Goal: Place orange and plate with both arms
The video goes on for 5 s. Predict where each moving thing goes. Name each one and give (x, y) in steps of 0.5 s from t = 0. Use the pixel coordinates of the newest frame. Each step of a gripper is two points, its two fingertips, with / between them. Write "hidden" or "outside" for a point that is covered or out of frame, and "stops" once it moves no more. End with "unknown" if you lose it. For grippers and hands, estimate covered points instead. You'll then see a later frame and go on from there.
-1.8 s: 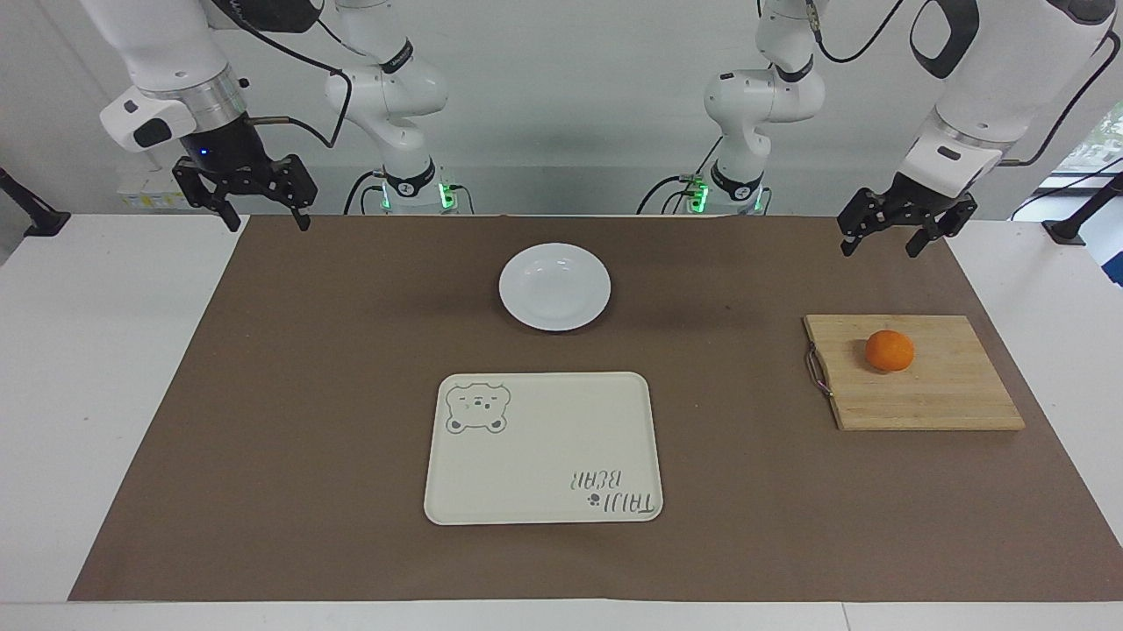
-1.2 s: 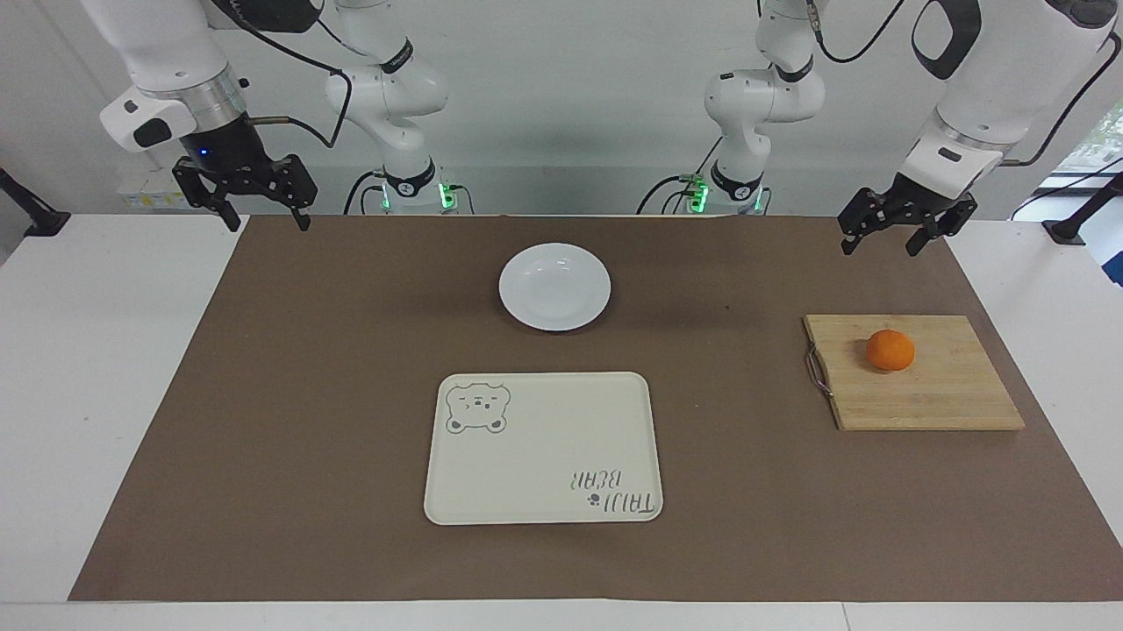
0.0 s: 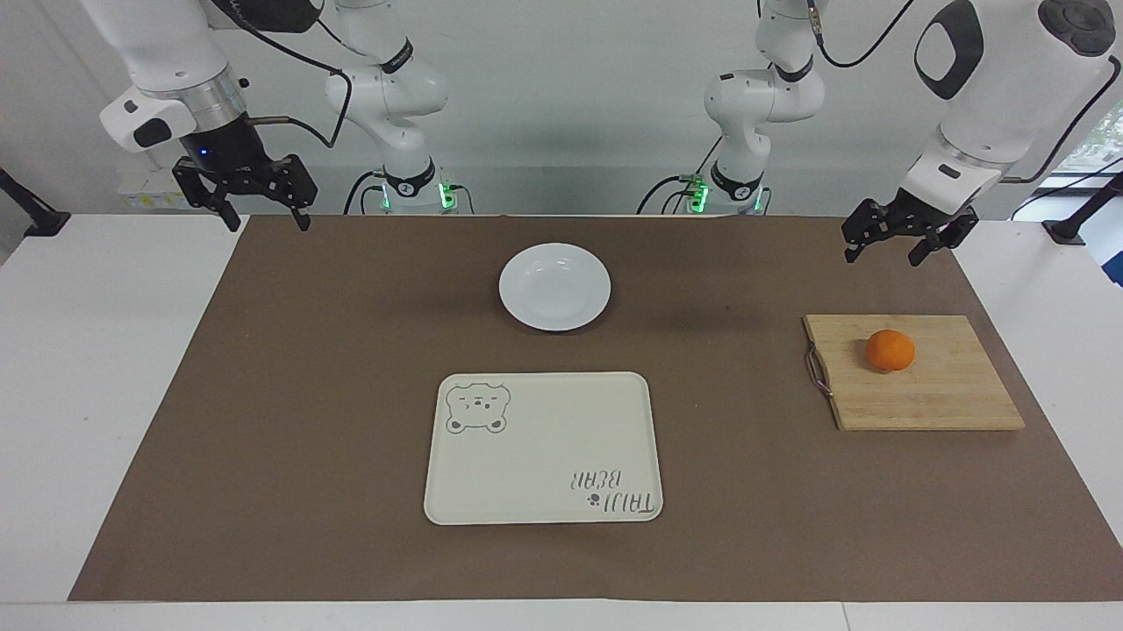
orange: (890, 351) (890, 351) (890, 351) (890, 351) (890, 351) (891, 351) (901, 351) (914, 336) (922, 300) (907, 274) (839, 266)
robot's left gripper: (854, 259)/(913, 261) (868, 273)/(926, 277) (887, 294)/(945, 300) (896, 321)/(950, 328) (888, 350)/(939, 356) (869, 354)/(914, 358) (879, 358)/(916, 361) (891, 344)/(932, 347) (892, 304)/(936, 308) (887, 272)/(933, 275) (813, 273)/(859, 275)

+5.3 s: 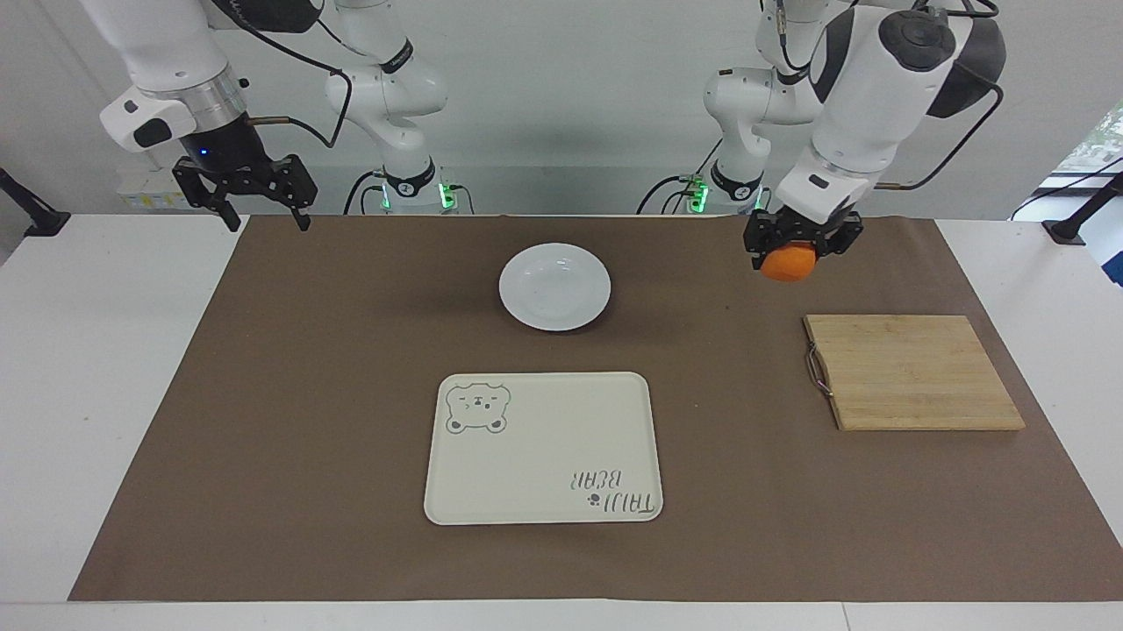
orange: (788, 261) (708, 251) (642, 261) (589, 277) (556, 286) stops
robot's left gripper: (758, 266)/(804, 266) (684, 256)/(728, 257) (620, 267)/(660, 268) (567, 283)/(602, 285) (536, 291)/(576, 295) (570, 297)/(616, 299) (647, 333)/(698, 336) (720, 339)/(776, 343) (808, 318)/(866, 321) (847, 271)/(909, 273) (847, 265)/(908, 267)
robot's right gripper: (238, 226)/(303, 225) (238, 226)/(303, 225) (238, 226)/(303, 225) (238, 226)/(303, 225) (238, 226)/(303, 225) (238, 226)/(303, 225) (238, 226)/(303, 225) (255, 225)/(320, 218) (352, 248)/(403, 228) (434, 281)/(472, 258) (471, 294)/(499, 270)

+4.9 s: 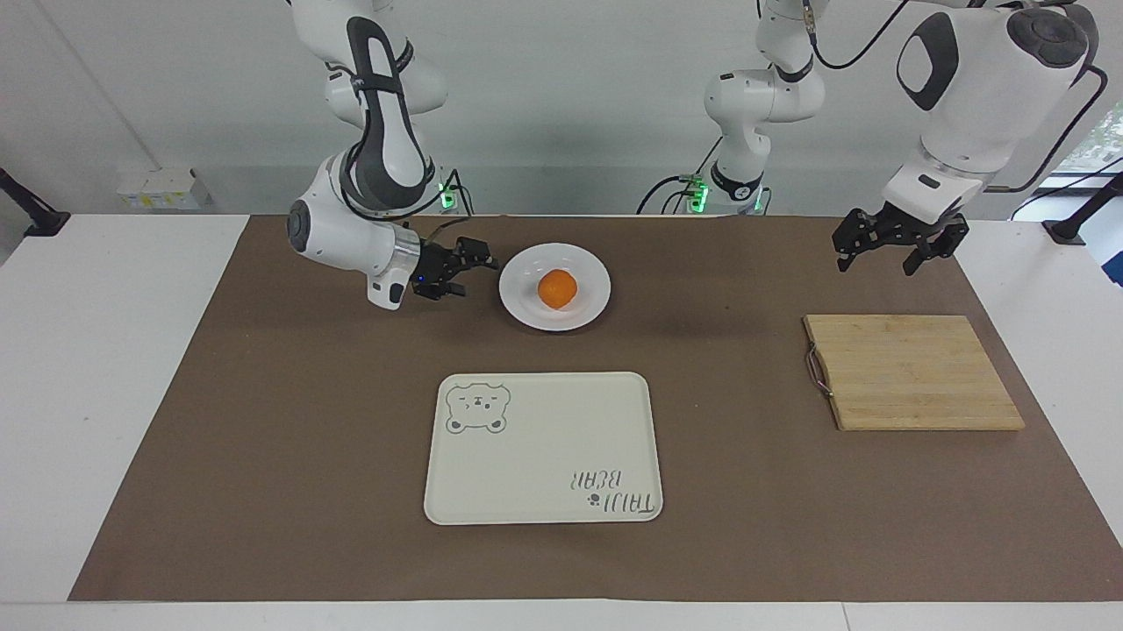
orange: (558, 287) (558, 287) (558, 287) (562, 286) (580, 286) (592, 306) (593, 335) (578, 393) (577, 450) (581, 449) (567, 449)
white plate: (555, 286) (555, 286) (555, 286) (558, 285) (569, 284) (574, 291) (573, 319) (563, 372) (563, 426) (562, 428) (552, 426)
robot's left gripper: (846, 267)/(907, 269) (855, 243)/(917, 246) stops
robot's right gripper: (465, 291)/(495, 266) (485, 297)/(511, 275) (498, 298)/(523, 277) (508, 299)/(533, 280) (525, 292)/(528, 290) (534, 292)/(535, 291) (532, 316)/(533, 315) (508, 370)/(510, 369) (509, 416)/(510, 415) stops

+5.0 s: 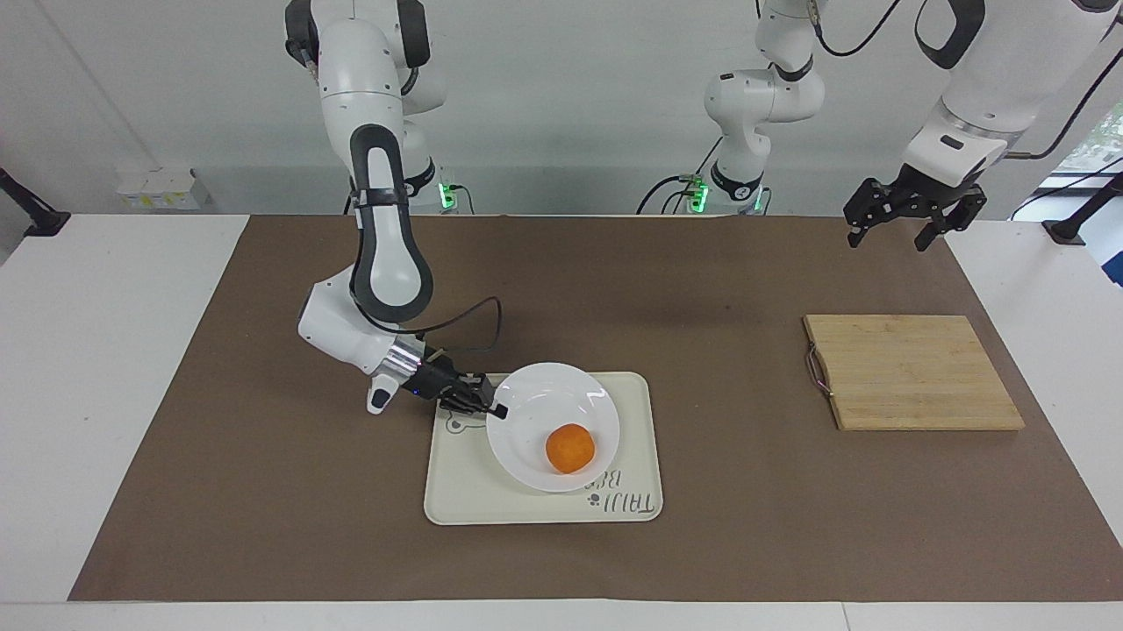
robot's right gripper: (502, 415)/(504, 415) (482, 417)/(496, 411) (432, 413)/(474, 393) (391, 368)/(442, 352) (347, 316)/(399, 315) (307, 299)/(361, 301) (270, 287)/(324, 288) (251, 241)/(309, 240) (236, 213)/(303, 213) (239, 211)/(306, 212) (235, 218)/(301, 219)

